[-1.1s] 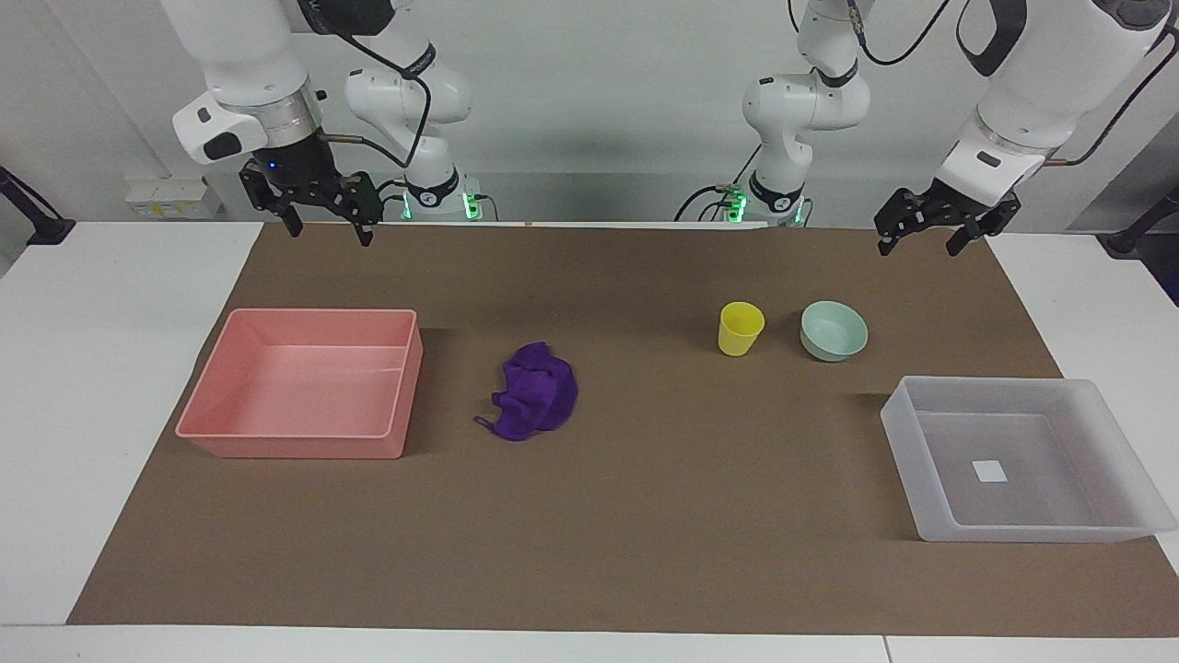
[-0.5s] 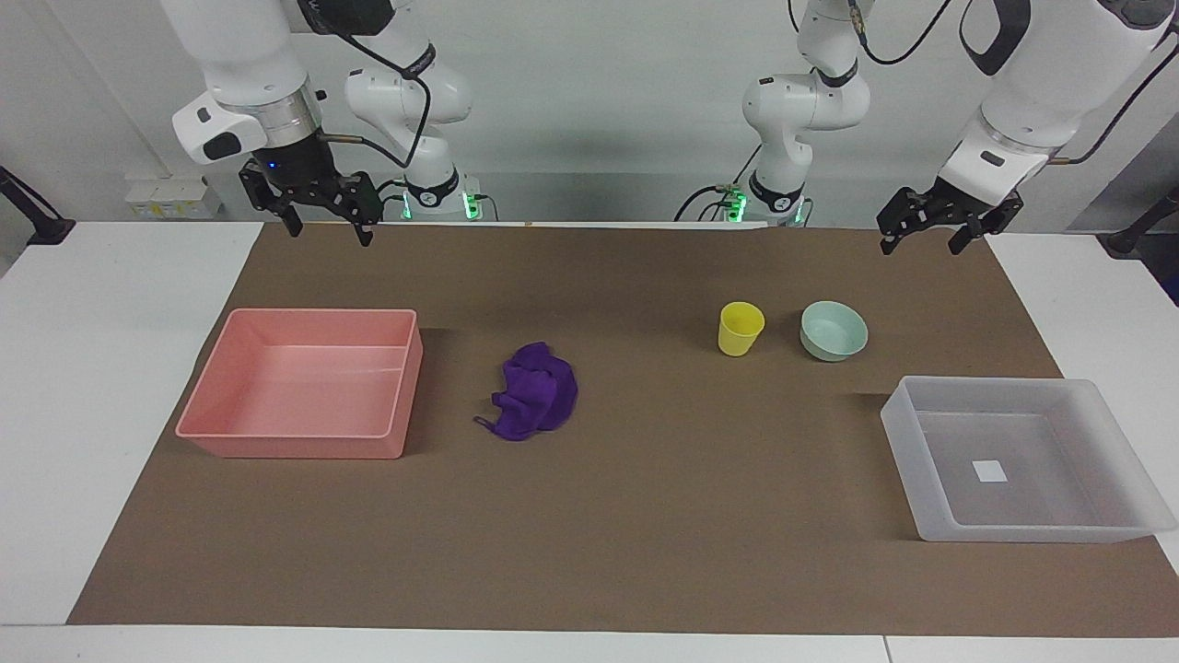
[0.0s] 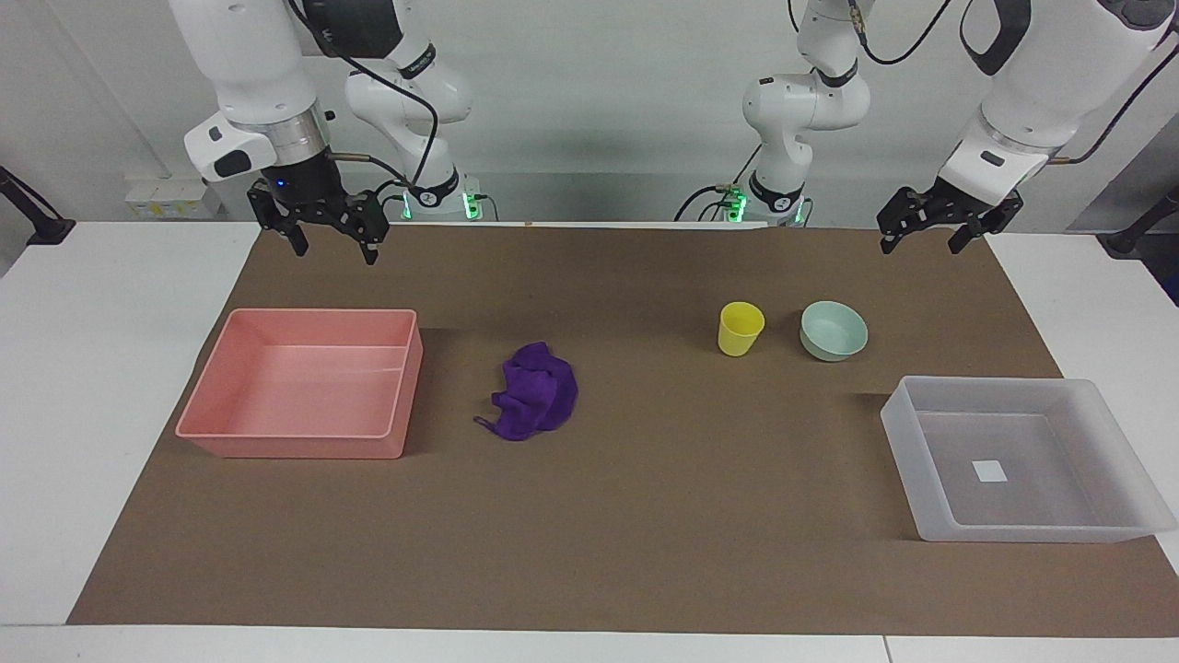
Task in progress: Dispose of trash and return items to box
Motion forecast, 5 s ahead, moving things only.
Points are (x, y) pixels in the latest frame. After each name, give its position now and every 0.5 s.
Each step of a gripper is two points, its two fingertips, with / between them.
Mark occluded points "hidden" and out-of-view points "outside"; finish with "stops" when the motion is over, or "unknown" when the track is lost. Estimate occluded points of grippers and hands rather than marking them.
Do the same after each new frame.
purple cloth: (532, 392) (532, 392) (532, 392) (532, 392) (532, 394) (532, 397) (524, 402) (472, 378) (373, 353) (344, 349) (341, 370)
mint green bowl: (833, 330) (833, 330) (833, 330) (833, 330) (833, 330) (833, 330) (834, 328) (856, 307) (972, 358) (993, 424) (981, 448)
robot's left gripper: (890, 248)/(953, 247) (890, 248)/(953, 247) (888, 248)/(951, 247) (847, 259)/(907, 261) (847, 285)/(900, 286) (850, 320)/(897, 319) (842, 328)/(856, 328) (881, 303)/(882, 303) (1007, 343)/(1008, 343) (1021, 426)/(1022, 425) (1008, 436)/(1009, 436)
robot's right gripper: (306, 251)/(371, 259) (334, 290)/(396, 295) (385, 333)/(444, 337) (446, 370)/(503, 373) (482, 393)/(537, 394) (508, 407)/(558, 406) (522, 407)/(533, 408) (463, 377)/(467, 377) (358, 352)/(361, 353) (340, 356)/(343, 357) (310, 359)/(321, 365)

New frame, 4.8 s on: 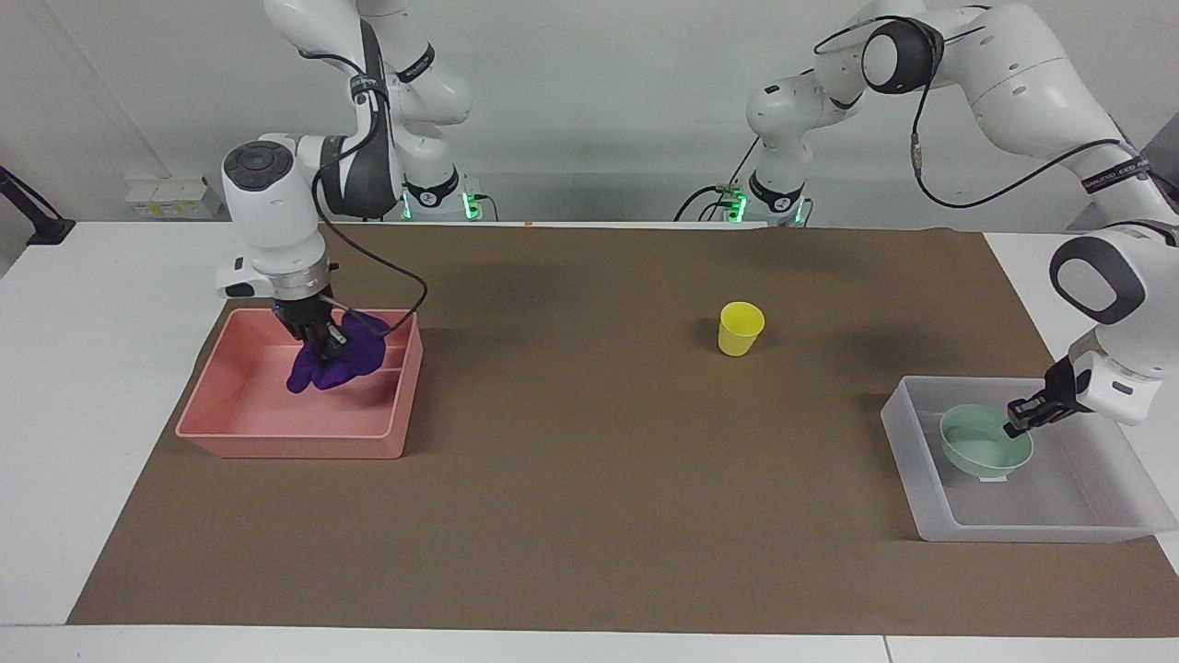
purple cloth: (339, 352) (344, 392) stops
yellow cup: (741, 328) (741, 328) (741, 328) (741, 328) (741, 328) (743, 328) (817, 321) (926, 364) (992, 422) (986, 441) (982, 447)
robot's left gripper: (1016, 432)/(1016, 432) (998, 442)/(1009, 440) (989, 406)/(1042, 401) (835, 313)/(889, 319) (751, 325)/(797, 332) (753, 332)/(768, 335) (819, 323)/(821, 323) (999, 334)/(1000, 334) (1007, 421)/(1008, 420) (994, 427)/(1013, 423) (1004, 384)/(1057, 377)
robot's right gripper: (324, 361)/(327, 363) (291, 351)/(322, 368) (273, 294)/(327, 314) (295, 247)/(357, 263) (320, 241)/(382, 253) (320, 241)/(382, 252) (323, 241)/(385, 252) (322, 241)/(384, 252) stops

